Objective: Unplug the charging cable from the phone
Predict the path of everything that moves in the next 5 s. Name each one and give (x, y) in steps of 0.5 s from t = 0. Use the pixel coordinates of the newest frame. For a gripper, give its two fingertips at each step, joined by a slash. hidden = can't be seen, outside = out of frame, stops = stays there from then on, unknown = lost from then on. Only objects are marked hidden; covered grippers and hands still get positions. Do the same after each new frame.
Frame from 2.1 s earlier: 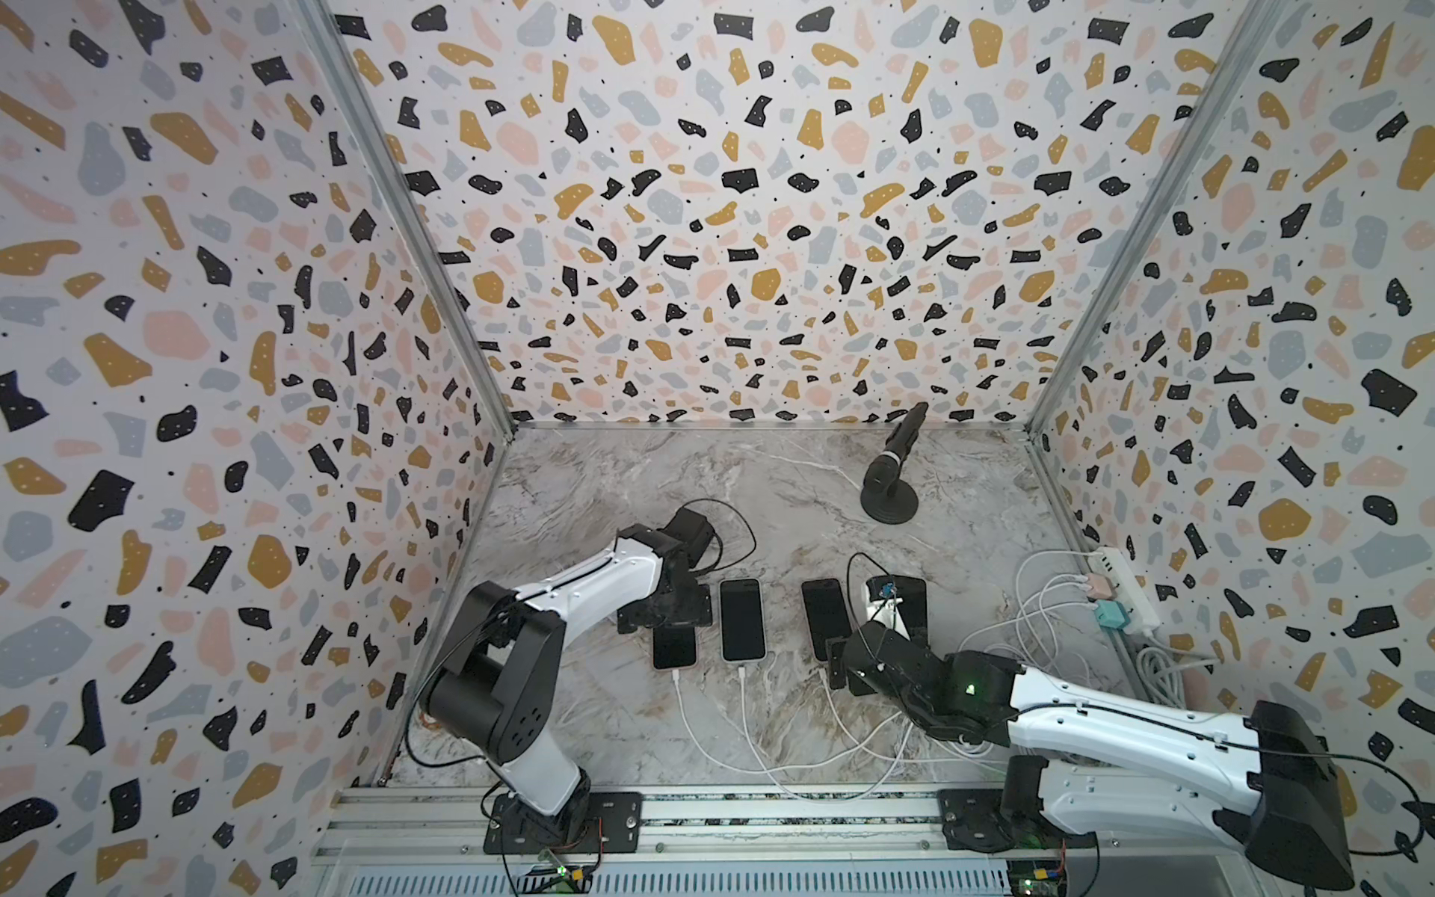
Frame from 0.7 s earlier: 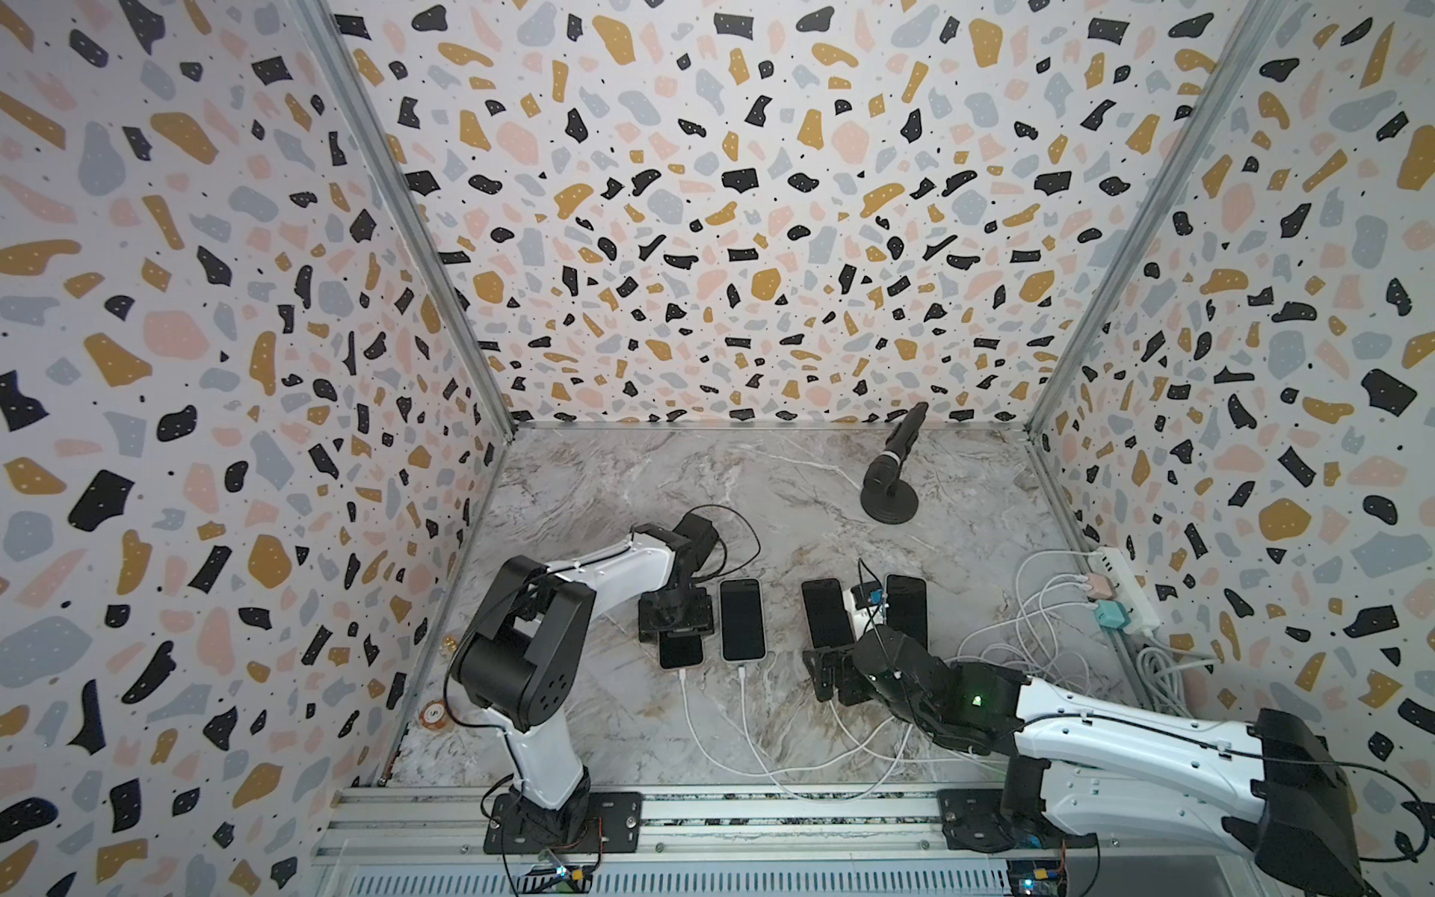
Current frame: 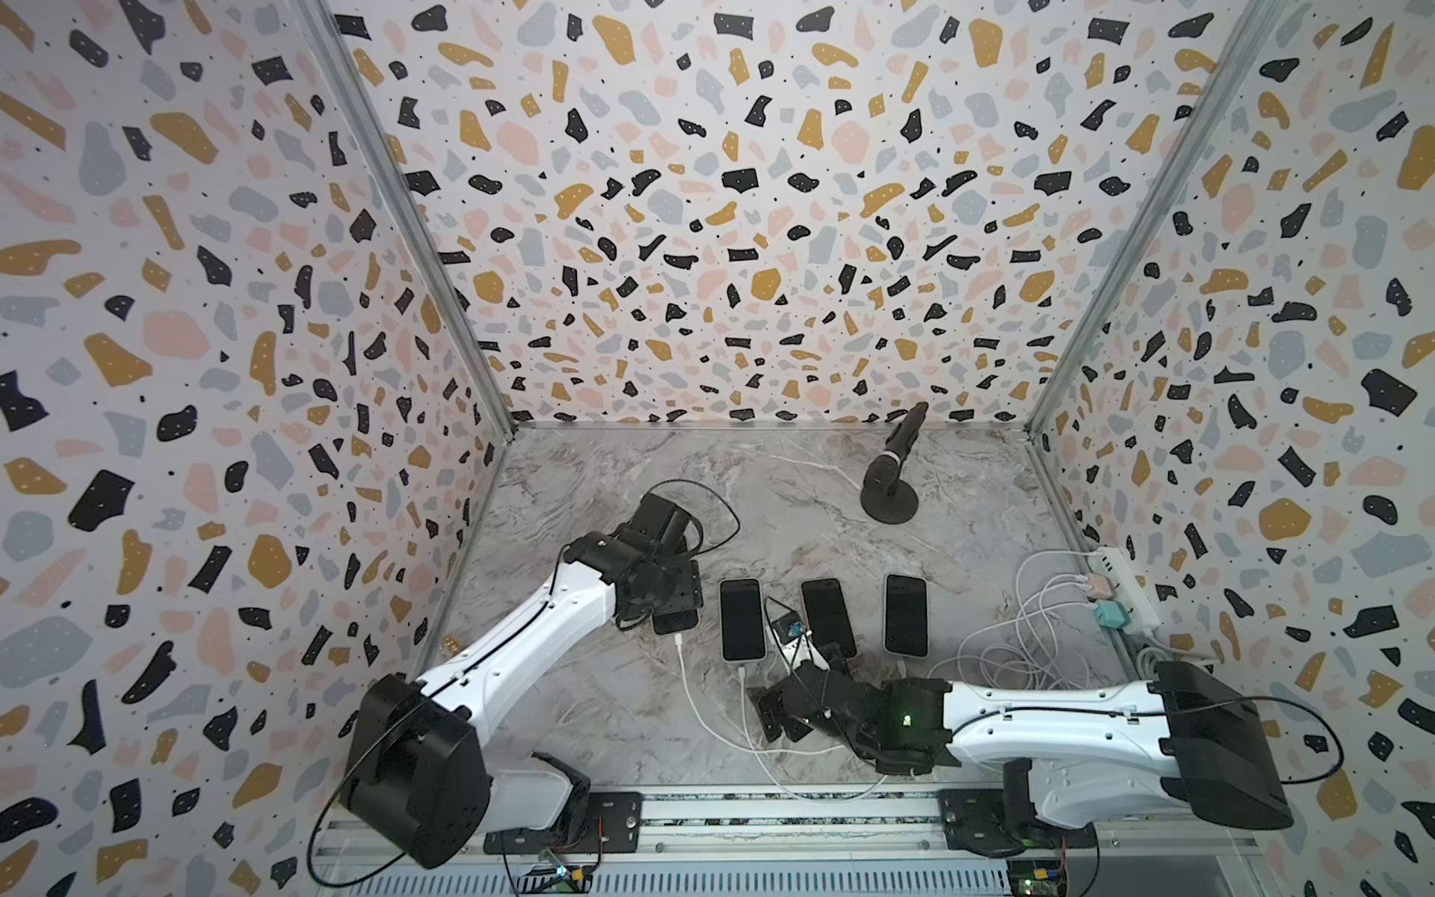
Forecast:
robot's right gripper: (749, 690)/(802, 657) (720, 696)/(761, 659) (706, 698)/(743, 667) (699, 692)/(735, 663) (704, 685)/(742, 656) (709, 675)/(748, 648) (699, 678)/(736, 650) (690, 685)/(718, 664) (688, 681)/(706, 668) stops

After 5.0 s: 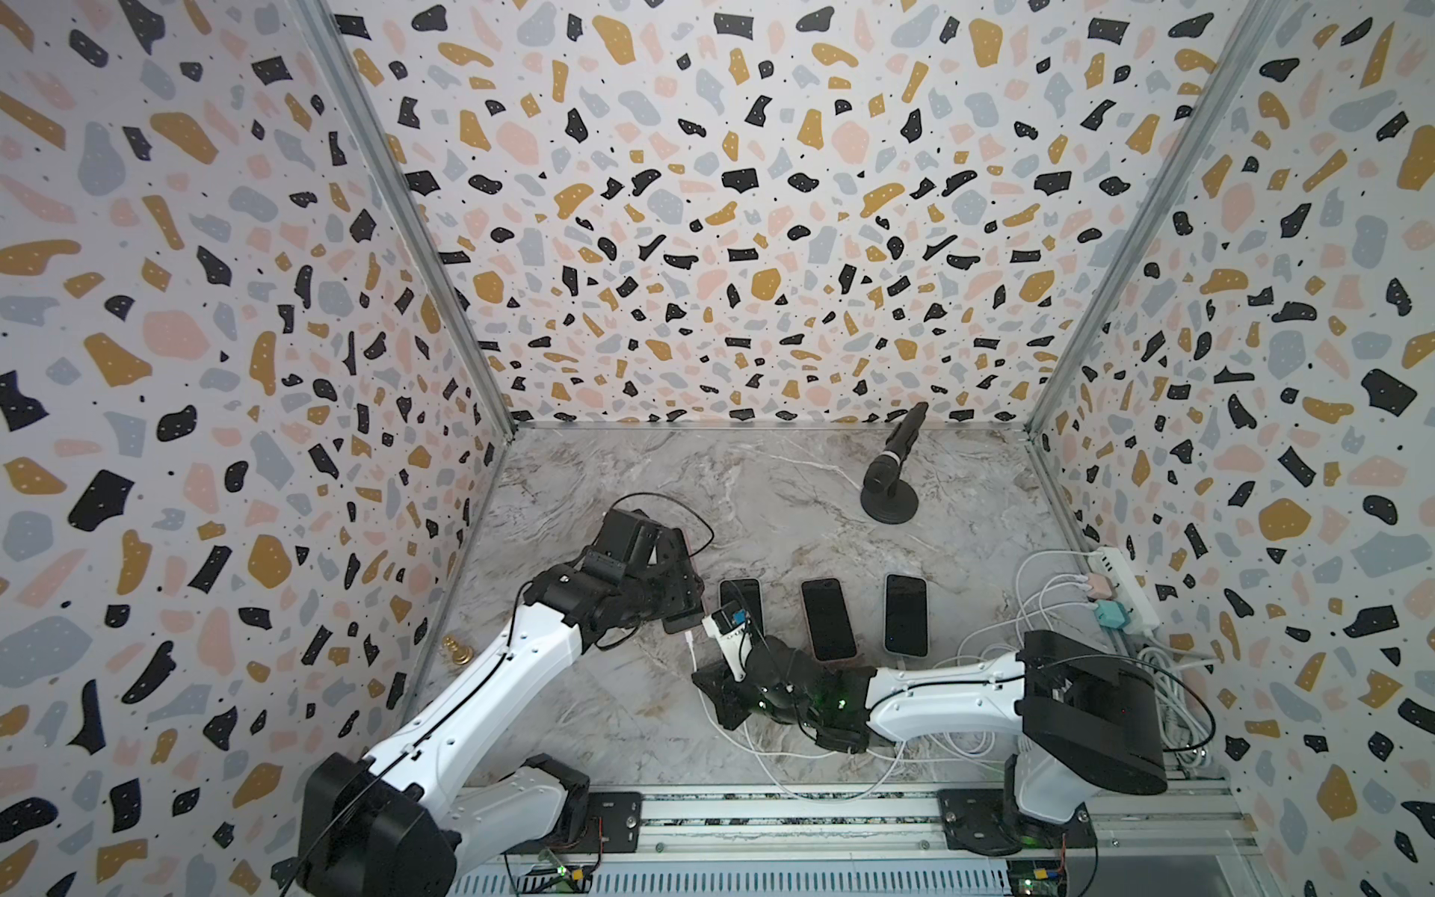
white charging cable: (762, 753) (762, 753) (762, 750) (762, 750) (767, 760) (775, 775) stops
robot's left gripper: (660, 600)/(701, 588) (660, 599)/(701, 587) (659, 599)/(699, 586) (657, 599)/(697, 585) (651, 595)/(691, 582) (640, 590)/(682, 578) (647, 602)/(689, 592) (642, 621)/(683, 614) (628, 626)/(685, 616) (538, 535)/(605, 518) (526, 573)/(586, 559)
robot's right gripper: (692, 678)/(696, 675) (693, 677)/(696, 675) (690, 678)/(692, 677) (691, 678)/(693, 677) (697, 693)/(699, 691) (691, 709)/(693, 707) (703, 693)/(745, 664) (808, 628)/(862, 614) (915, 602)/(978, 610) (1000, 575)/(1065, 602) (999, 597)/(1059, 621)

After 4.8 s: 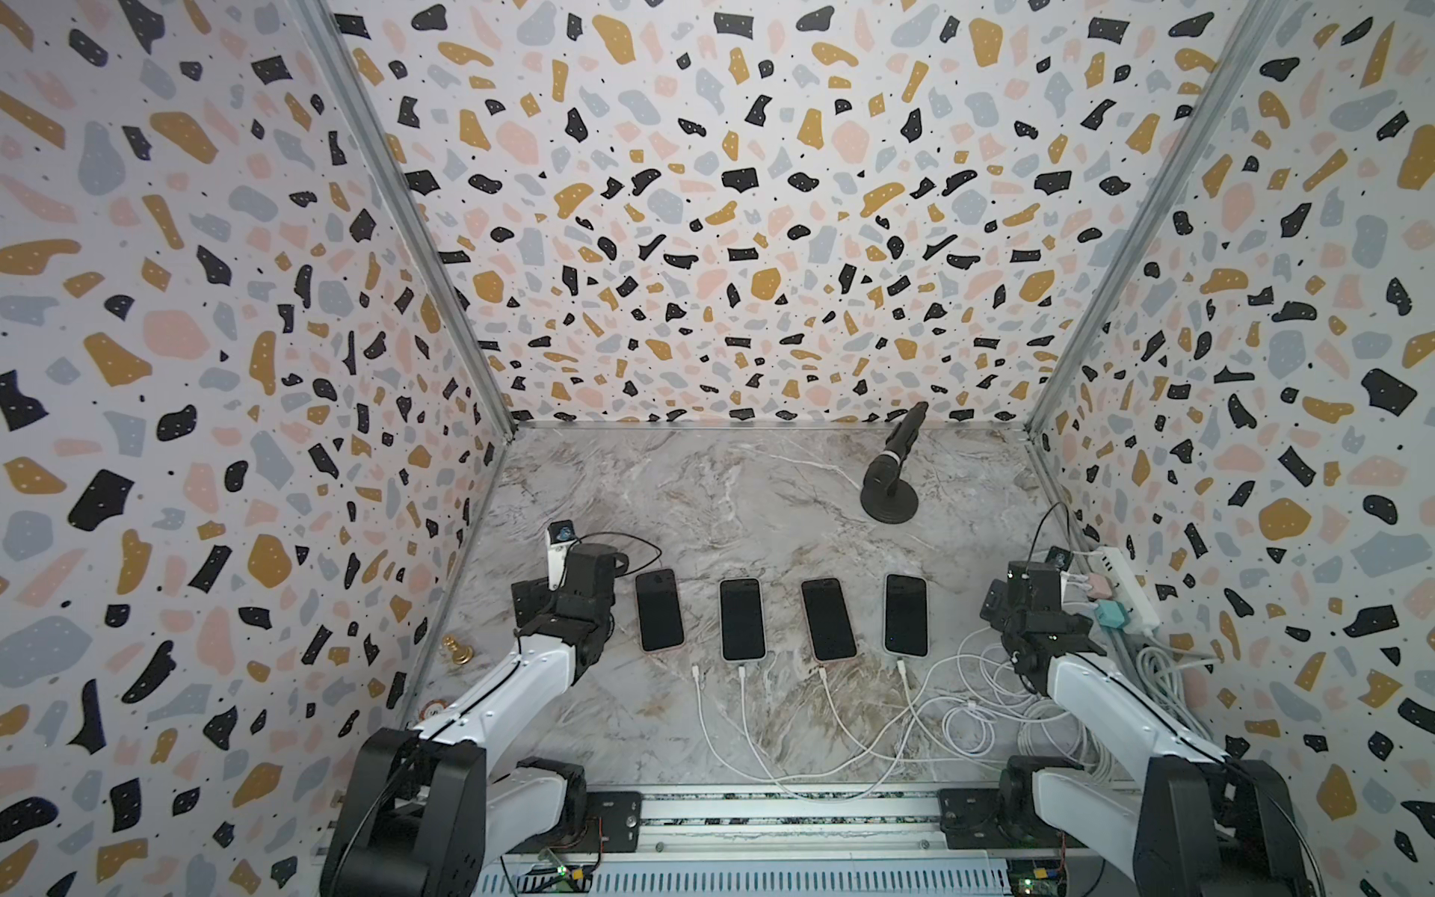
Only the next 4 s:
robot's left gripper: (523, 588)/(584, 574) (555, 561)/(612, 556) stops
robot's right gripper: (1006, 595)/(1067, 622) (954, 570)/(1012, 577) (954, 557)/(1011, 563) stops

